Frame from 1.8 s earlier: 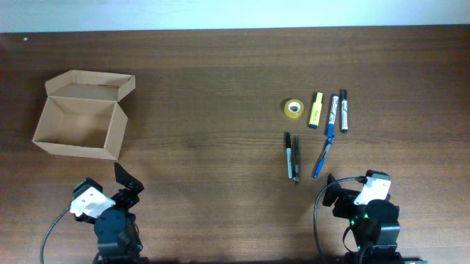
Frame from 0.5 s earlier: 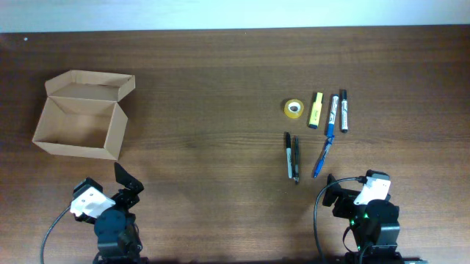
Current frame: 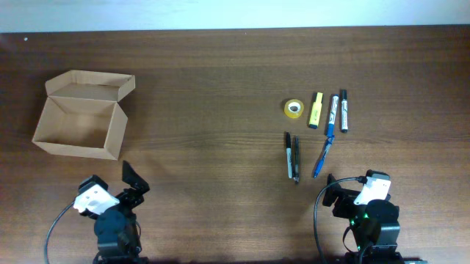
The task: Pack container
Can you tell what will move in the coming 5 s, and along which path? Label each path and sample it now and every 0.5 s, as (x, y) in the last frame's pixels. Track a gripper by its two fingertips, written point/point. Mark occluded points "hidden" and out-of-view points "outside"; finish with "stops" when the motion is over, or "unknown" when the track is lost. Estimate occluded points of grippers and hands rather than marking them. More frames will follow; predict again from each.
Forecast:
open cardboard box: (84, 115) (84, 115) (84, 115) (84, 115) (85, 116) (86, 121) (131, 88) (186, 86) (205, 100) (201, 110) (201, 110)
robot's left gripper: (94, 184)/(125, 163) (102, 179)/(136, 161) (92, 131)/(134, 121) (92, 127)/(133, 119) (102, 139)/(133, 135) (122, 136)/(122, 136) (163, 107)/(163, 107) (242, 105)/(242, 105) (243, 123)/(243, 123) (224, 120)/(251, 117) (206, 87)/(238, 85)
robot's right gripper: (331, 176)/(365, 182) (332, 175)/(367, 180) (335, 163)/(374, 166) (320, 153)/(355, 156) (326, 152)/(361, 160) (329, 153)/(364, 162) (349, 145)/(383, 159) (379, 146)/(410, 169) (377, 145)/(408, 168) (377, 146)/(407, 169) (372, 146)/(402, 166)

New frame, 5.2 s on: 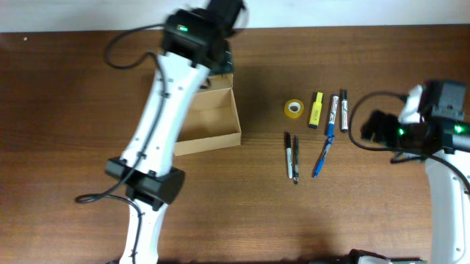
yellow tape roll: (294, 109) (294, 109) (294, 109) (294, 109) (294, 109) (293, 110) (289, 108) (289, 91) hidden hidden hidden
robot's left gripper: (181, 67)/(214, 62) (70, 66)/(110, 46) (50, 72)/(89, 48) stops
robot's right gripper: (362, 126)/(396, 140) (311, 87)/(345, 88) (277, 99)/(306, 93) (274, 107)/(300, 100) (270, 114)/(295, 108) (273, 116)/(290, 111) (280, 115)/(284, 114) (283, 103)/(283, 103) (250, 74)/(250, 74) (199, 107)/(199, 107) (201, 125)/(201, 125)

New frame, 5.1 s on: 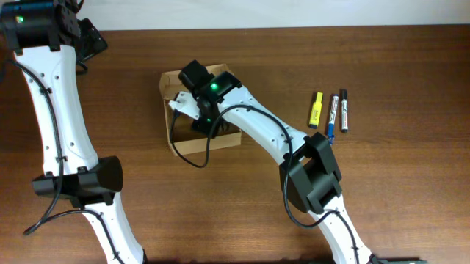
yellow highlighter: (316, 110) (316, 110) (316, 110) (316, 110) (316, 110) (315, 109) (302, 91) (261, 61) (203, 110) (207, 129) (208, 134)
robot's right gripper: (204, 127)/(204, 127) (207, 132)/(216, 118) (241, 63)/(264, 51) (321, 71)/(339, 75) (307, 108)/(324, 114) (309, 116)/(318, 120) (306, 114)/(308, 114) (256, 63)/(258, 62) (211, 113)/(211, 111) (215, 134)/(215, 132) (212, 132)/(217, 114)

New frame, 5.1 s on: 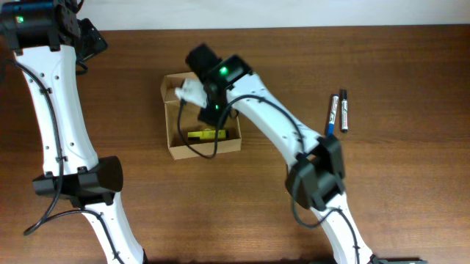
white marker with blue cap: (333, 115) (333, 115) (333, 115) (333, 115) (326, 112) (291, 70) (232, 78) (205, 117) (204, 123) (203, 115) (203, 115)
robot's right gripper: (209, 122)/(215, 104) (283, 53)/(309, 49) (327, 92)/(346, 99) (320, 118)/(337, 124) (325, 122)/(326, 122) (305, 69)/(305, 69) (218, 94)/(218, 93) (217, 122)/(217, 122) (214, 134)/(215, 123) (213, 103)/(220, 91) (330, 69)/(344, 72)

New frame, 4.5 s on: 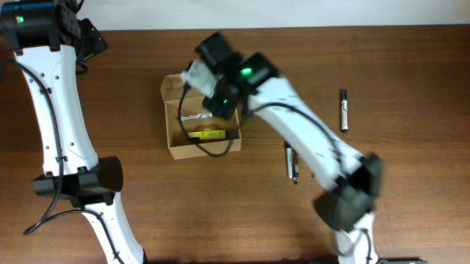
white marker with black cap: (344, 111) (344, 111) (344, 111) (326, 97) (297, 74) (269, 51) (235, 74) (206, 121) hidden hidden hidden
robot's right gripper: (213, 103)/(220, 91) (330, 69)/(344, 72) (339, 104)/(352, 108) (335, 114)/(348, 116) (341, 118)/(342, 118) (307, 51)/(308, 50) (224, 94)/(224, 94) (216, 119)/(216, 119) (211, 140)/(211, 139) (205, 122)/(208, 103) (286, 61)/(305, 52)

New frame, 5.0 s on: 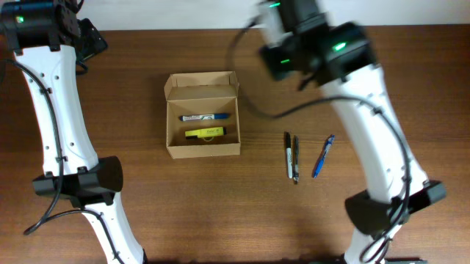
slim grey and black permanent marker: (289, 155) (289, 155) (289, 155) (288, 155) (281, 148) (264, 126) (248, 105) (236, 91) hidden hidden hidden
robot's right gripper: (277, 60)/(297, 50) (304, 105)/(321, 106) (277, 139)/(293, 139) (277, 151)/(291, 151) (278, 151)/(290, 151) (285, 150)/(285, 150) (272, 73)/(272, 73) (210, 101)/(210, 101) (205, 123)/(205, 123) (208, 142)/(210, 125) (202, 116)/(209, 97)

